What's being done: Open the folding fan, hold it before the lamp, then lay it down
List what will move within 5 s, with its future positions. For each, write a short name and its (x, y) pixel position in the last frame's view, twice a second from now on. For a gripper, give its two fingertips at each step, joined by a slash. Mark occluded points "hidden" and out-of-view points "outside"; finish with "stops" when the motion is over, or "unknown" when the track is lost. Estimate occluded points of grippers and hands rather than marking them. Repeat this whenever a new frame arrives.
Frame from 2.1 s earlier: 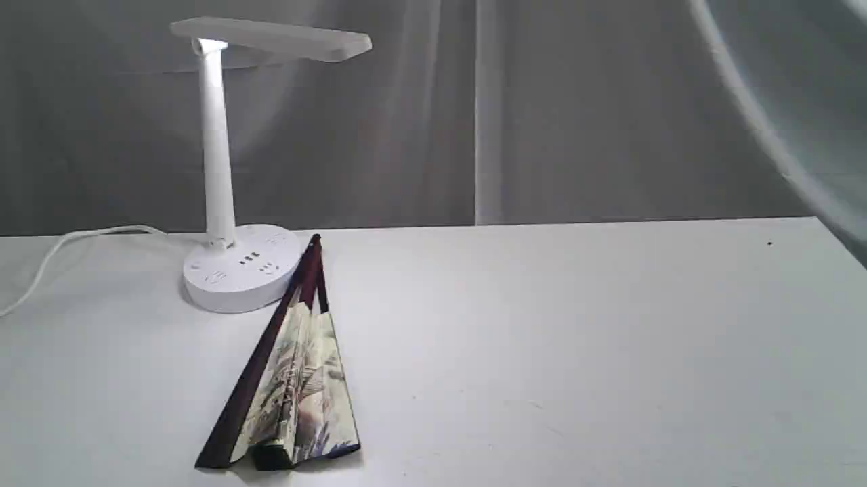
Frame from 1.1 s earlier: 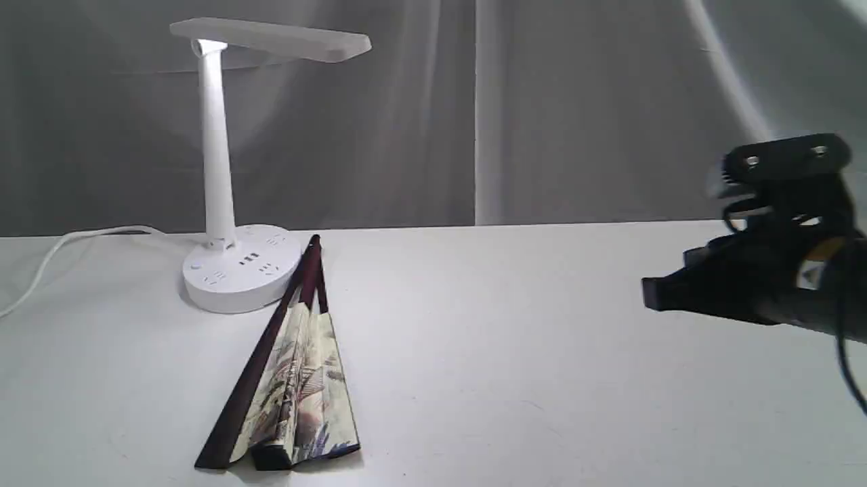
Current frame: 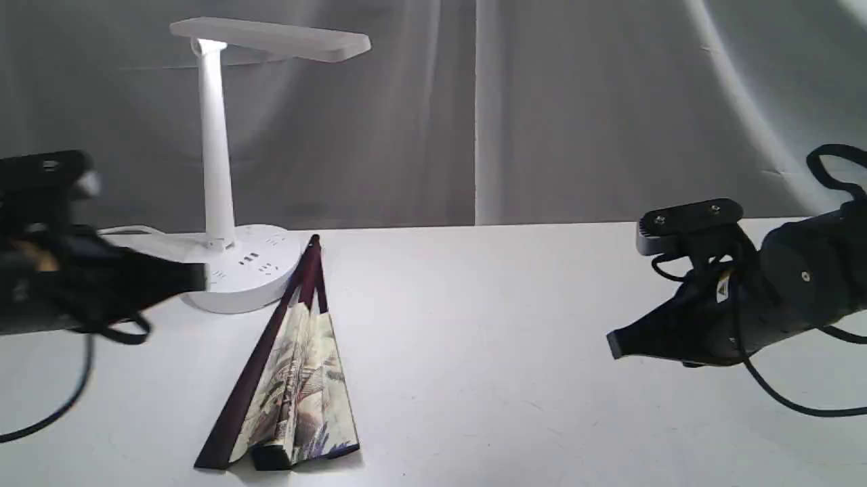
painted folding fan: (289, 380) (289, 380) (313, 383) (328, 384) (330, 384) (336, 385) (342, 385) (368, 388) (390, 427) (421, 422) (453, 408)
robot's left gripper: (180, 284)/(180, 284) (291, 342)/(292, 342) (275, 345)/(320, 344) (276, 325)/(323, 322) (328, 376)/(376, 373) (326, 384)/(370, 380) (333, 383)/(359, 381) (361, 386)/(381, 398) (416, 424)/(408, 440) (404, 417)/(397, 420) (515, 424)/(508, 426)

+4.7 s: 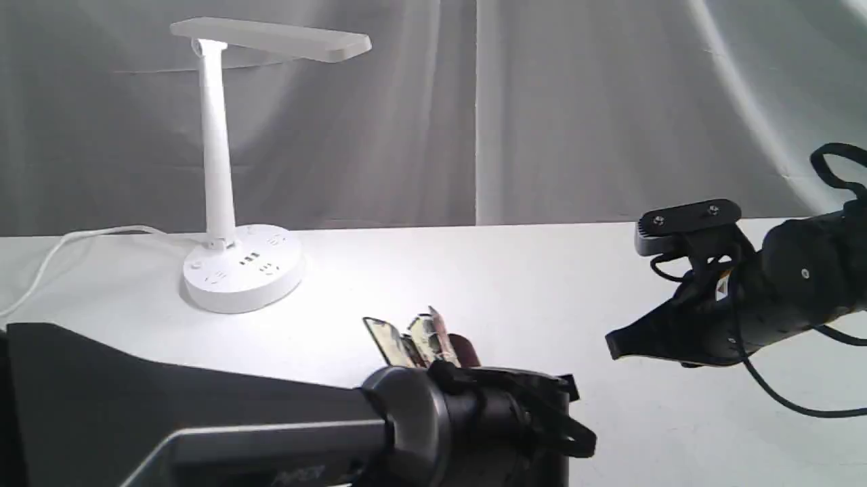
painted folding fan: (442, 403) (461, 412) (480, 421) (496, 427) (496, 427) (496, 427) (496, 427) (496, 427) (494, 427) (483, 428) (468, 430)
robot's left gripper: (459, 410)/(452, 413) (528, 423)/(504, 429) (516, 345)/(449, 403) (252, 133)/(331, 180) (183, 310)/(218, 297) (338, 338)/(356, 330) (441, 330)/(461, 327) (462, 366)/(481, 365) (498, 392)/(518, 395) (516, 416)/(535, 420) (478, 415)/(496, 418)
robot's right gripper: (667, 348)/(667, 348) (667, 347)/(667, 347) (665, 343)/(665, 343) (663, 343)/(663, 343) (639, 371)/(639, 371) (556, 394)/(590, 405) (564, 400)/(601, 404) stops

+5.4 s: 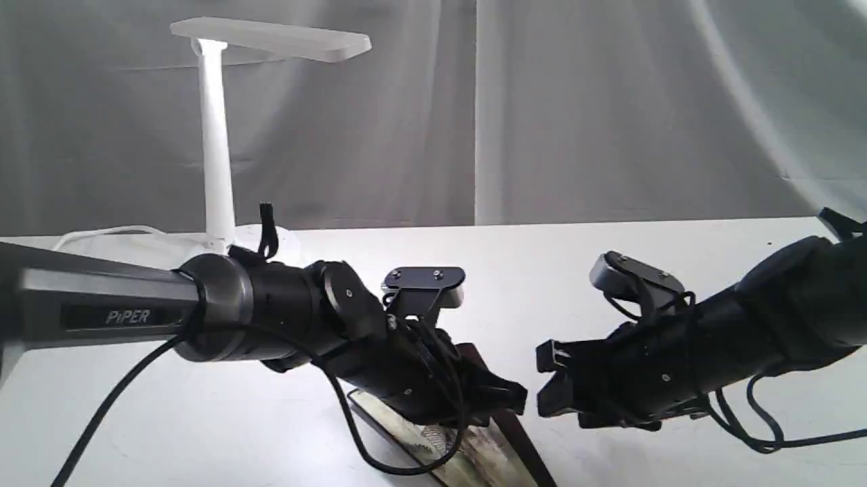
painted folding fan: (455, 432) (448, 434) (442, 437) (436, 432) (444, 397) (480, 322) (481, 318) stops
robot's left gripper: (477, 415)/(495, 417) (478, 414)/(494, 417) (479, 414)/(493, 416) (478, 383)/(492, 386) (461, 280)/(477, 282) (328, 358)/(333, 356) (359, 419)/(359, 419) (205, 319)/(206, 319) (295, 333)/(295, 333) (338, 340)/(338, 340) (369, 340)/(374, 314)
robot's right gripper: (540, 406)/(579, 417) (499, 449)/(542, 457) (514, 475)/(530, 476) (503, 464)/(514, 466) (505, 413)/(509, 416) (518, 332)/(520, 336) (518, 325)/(520, 329) stops

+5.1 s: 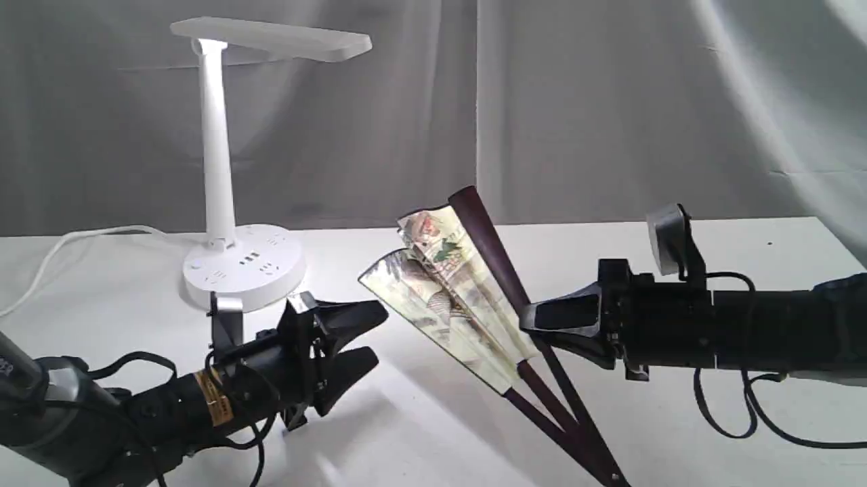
painted folding fan: (482, 313) (482, 312) (482, 307) (482, 302) (481, 300) (478, 308) (450, 330) (454, 348) (489, 363) (493, 366) (494, 369)
robot's left gripper: (375, 350)/(383, 309) (425, 314)/(438, 262) (431, 292)/(441, 261) (421, 270)/(426, 241) (421, 253)/(421, 251) (426, 256)/(426, 255) (400, 276)/(400, 274) (420, 299)/(420, 298) (458, 308)/(458, 306) (459, 308)/(459, 307) (462, 318)/(462, 317)
robot's right gripper: (518, 321)/(520, 325) (518, 320)/(520, 323) (518, 319)/(520, 323) (518, 315)/(520, 319) (518, 314)/(520, 318) (516, 310)/(521, 322) (510, 291)/(527, 335) (509, 289)/(528, 335) (490, 298)/(509, 342) (495, 305)/(507, 334) (521, 294)/(532, 324)

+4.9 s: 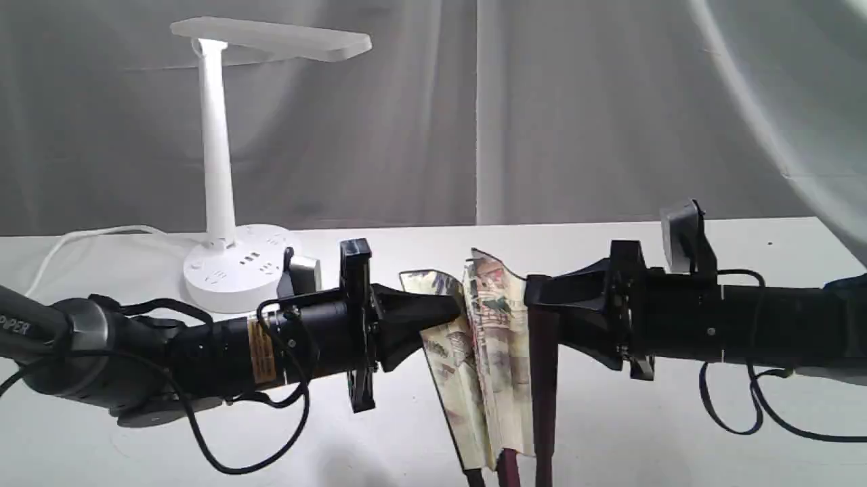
painted folding fan: (494, 368) (492, 371) (490, 375) (490, 375) (490, 375) (490, 376) (488, 371) (484, 363) (479, 355) (471, 331) (459, 275)
robot's left gripper: (461, 314)/(461, 313) (462, 319)/(462, 318) (462, 319)/(462, 318) (463, 320)/(463, 318) (463, 320)/(463, 318) (463, 323)/(463, 321) (463, 323)/(463, 322) (462, 322)/(462, 321) (418, 315)/(418, 313) (341, 291)/(341, 290) (227, 270)/(227, 269)
robot's right gripper: (521, 294)/(532, 324) (522, 296)/(531, 322) (497, 308)/(506, 331) (497, 312)/(504, 328) (498, 313)/(504, 328) (499, 312)/(502, 320) (499, 312)/(501, 319) (506, 308)/(508, 316) (522, 300)/(524, 307) (599, 284)/(601, 291) (688, 267)/(688, 274)

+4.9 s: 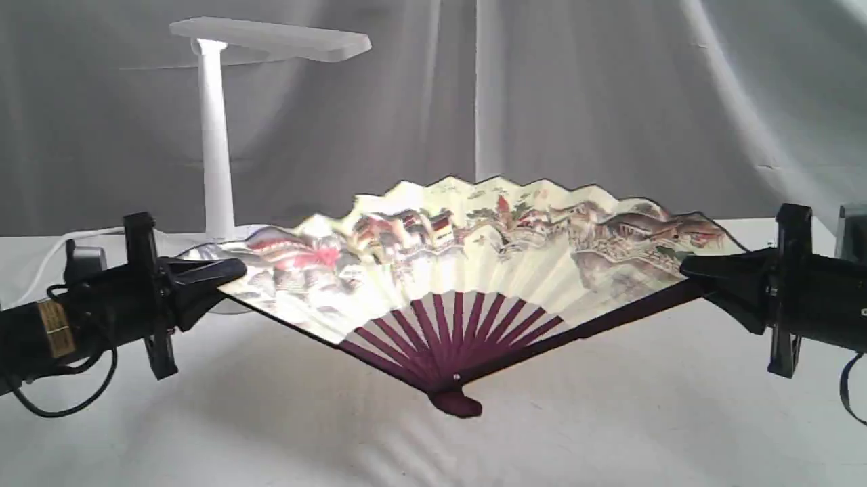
painted folding fan: (463, 277) (443, 266) (428, 240) (422, 194) (420, 166) (419, 154) (417, 143) (419, 142) (423, 230) (423, 351) (424, 409)
robot's left gripper: (245, 268)/(245, 267) (176, 300)/(175, 298) (152, 274)/(152, 273) (127, 229)/(126, 228) (105, 192)/(105, 191) (97, 190)/(96, 188) (84, 179)/(83, 178) (84, 181)/(83, 180) (104, 275)/(104, 273) (110, 399)/(110, 395) (107, 438)/(111, 429)
robot's right gripper: (680, 268)/(680, 276) (689, 273)/(689, 280) (693, 264)/(692, 271) (710, 202)/(709, 209) (720, 180)/(719, 187) (730, 154)/(729, 162) (737, 143)/(736, 150) (737, 144)/(736, 151) (725, 218)/(725, 225) (711, 360)/(713, 366) (719, 419)/(723, 429)

